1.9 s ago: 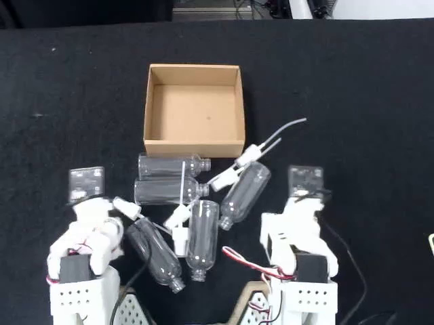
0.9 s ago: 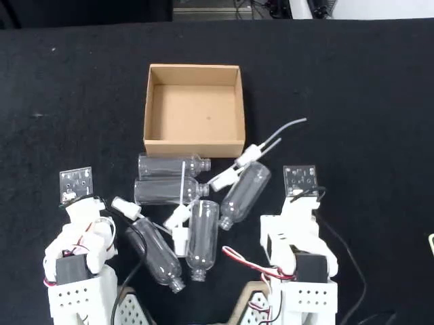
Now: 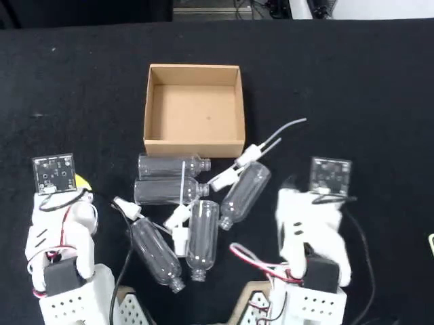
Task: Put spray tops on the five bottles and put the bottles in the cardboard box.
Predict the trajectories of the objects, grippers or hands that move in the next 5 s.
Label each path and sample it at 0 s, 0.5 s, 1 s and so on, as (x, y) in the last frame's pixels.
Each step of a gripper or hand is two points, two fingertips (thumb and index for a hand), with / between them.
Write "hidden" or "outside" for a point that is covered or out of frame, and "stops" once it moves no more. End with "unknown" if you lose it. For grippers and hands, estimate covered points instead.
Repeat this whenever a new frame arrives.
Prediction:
clear plastic bottle: (155, 254) (155, 254) (155, 254) (155, 254) (155, 254) (150, 247) (145, 247) (142, 251) (142, 249) (124, 218) (60, 190)
left gripper: (75, 174)/(61, 176) (69, 154)/(39, 158) (121, 204)/(106, 189) (149, 252)/(144, 220) (157, 279)/(157, 239) (151, 267)/(152, 233) (146, 271)/(149, 234) (140, 279)/(146, 237) (141, 272)/(146, 237) (130, 241)/(127, 207) (74, 200)/(54, 187)
right gripper: (293, 176)/(313, 177) (343, 155)/(380, 159) (303, 182)/(327, 177) (290, 201)/(308, 193) (292, 209)/(310, 202) (292, 209)/(310, 202) (292, 209)/(310, 202) (292, 209)/(310, 202) (292, 209)/(310, 202) (277, 202)/(293, 190) (213, 217)/(228, 200)

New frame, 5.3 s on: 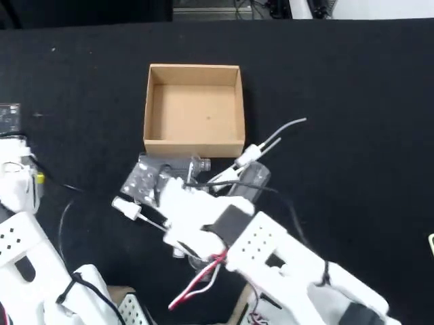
clear plastic bottle: (22, 173) hidden hidden hidden hidden hidden (71, 114) (121, 110) (146, 129) (157, 138) (160, 137)
white spray top: (134, 212) hidden hidden hidden hidden hidden (231, 89) (271, 50) (228, 14) (182, 18) (157, 25)
white spray top: (181, 229) (181, 229) (181, 229) (182, 229) (174, 232) (154, 240) (138, 247) stops
left gripper: (41, 176)/(10, 175) (14, 183)/(0, 184) (9, 186)/(0, 188) (5, 190)/(0, 191) (16, 178)/(8, 179) (50, 142)/(27, 143) (88, 111)/(53, 111) (142, 106)/(103, 105) (168, 126)/(129, 119) (179, 134)/(139, 126) (182, 133)/(142, 125)
right gripper: (175, 226)/(189, 206) (122, 218)/(136, 196) (122, 216)/(134, 198) (123, 215)/(131, 201) (137, 190)/(148, 178) (172, 130)/(192, 119) (212, 73)/(241, 63) (251, 25)/(291, 20) (205, 0)/(246, 0) (153, 0)/(194, 0) (129, 4)/(164, 0)

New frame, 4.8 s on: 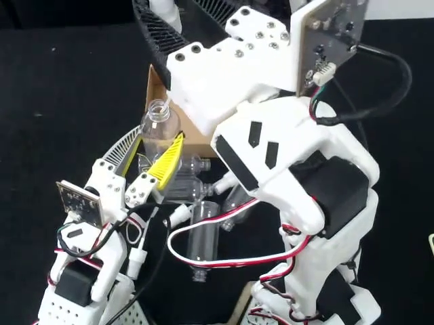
clear plastic bottle: (160, 137) (160, 137) (160, 137) (161, 138) (160, 137) (124, 126) (78, 112) (63, 105) (63, 97) (45, 112) (27, 119)
white spray top: (165, 24) (144, 27) (142, 79) (157, 100) (158, 100) (113, 94) (56, 88) (40, 83) (49, 66) (30, 84) (12, 93)
left gripper: (182, 133)/(142, 125) (182, 133)/(142, 125) (182, 133)/(142, 125) (183, 134)/(144, 126) (183, 133)/(143, 125) (143, 119)/(102, 118) (95, 101)/(51, 110) (79, 91)/(35, 102) (82, 82)/(44, 92) (61, 94)/(26, 107) (42, 99)/(7, 114)
right gripper: (136, 0)/(174, 0) (119, 10)/(151, 0) (117, 74)/(141, 57) (133, 90)/(157, 72) (143, 93)/(182, 61) (173, 112)/(211, 82) (209, 134)/(241, 111) (211, 163)/(240, 145) (211, 172)/(237, 156) stops

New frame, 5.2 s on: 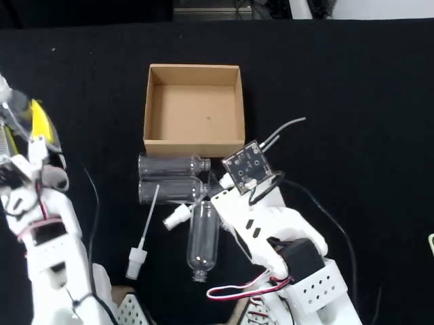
clear plastic bottle: (20, 122) (3, 123) hidden hidden hidden hidden hidden hidden hidden hidden hidden
left gripper: (34, 100)/(0, 116) (6, 102)/(0, 121) outside outside outside outside outside outside outside outside outside

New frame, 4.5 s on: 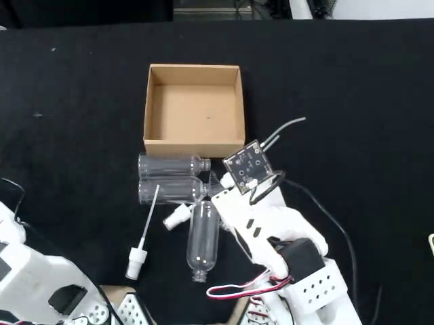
clear plastic bottle: hidden hidden hidden hidden hidden hidden hidden hidden (135, 57) (142, 60) (151, 63)
white spray top: hidden hidden hidden hidden hidden hidden hidden hidden (129, 31) (137, 35) (147, 39)
left gripper: outside outside outside outside outside outside outside outside (153, 39)/(123, 37) (160, 41)/(130, 39) (170, 43)/(139, 41)
right gripper: (211, 172)/(237, 156) (211, 172)/(237, 156) (211, 172)/(237, 156) (211, 172)/(237, 156) (211, 172)/(237, 156) (211, 172)/(237, 156) (211, 172)/(237, 156) (224, 166)/(252, 152) (245, 156)/(275, 147) (250, 154)/(280, 146) (250, 154)/(280, 146)
human hand: outside outside outside outside outside outside outside outside (119, 324)/(114, 324) (128, 320)/(125, 313) (141, 313)/(139, 299)

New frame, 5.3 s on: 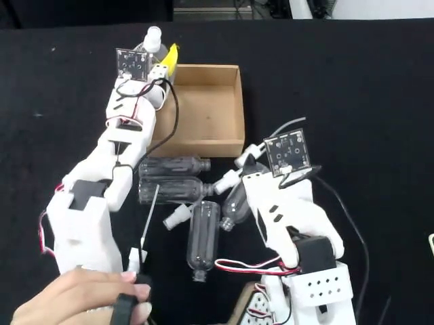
clear plastic bottle: (157, 65) (159, 69) (160, 74) stops
white spray top: (153, 42) (156, 47) (157, 53) stops
left gripper: (175, 45)/(144, 43) (177, 51)/(147, 48) (177, 58)/(149, 55) (177, 58)/(149, 55) (177, 58)/(149, 55) (176, 58)/(147, 55) (176, 58)/(147, 55) (178, 59)/(144, 56) (180, 59)/(142, 55) (181, 57)/(142, 53) (184, 61)/(141, 55)
human hand: (148, 309)/(147, 290) (155, 301)/(152, 286) (157, 299)/(153, 286) (152, 297)/(149, 284) (147, 296)/(145, 283) (145, 295)/(142, 282) (142, 291)/(141, 282) (140, 292)/(141, 282) (138, 291)/(140, 281) (137, 292)/(138, 281) (135, 296)/(132, 287)

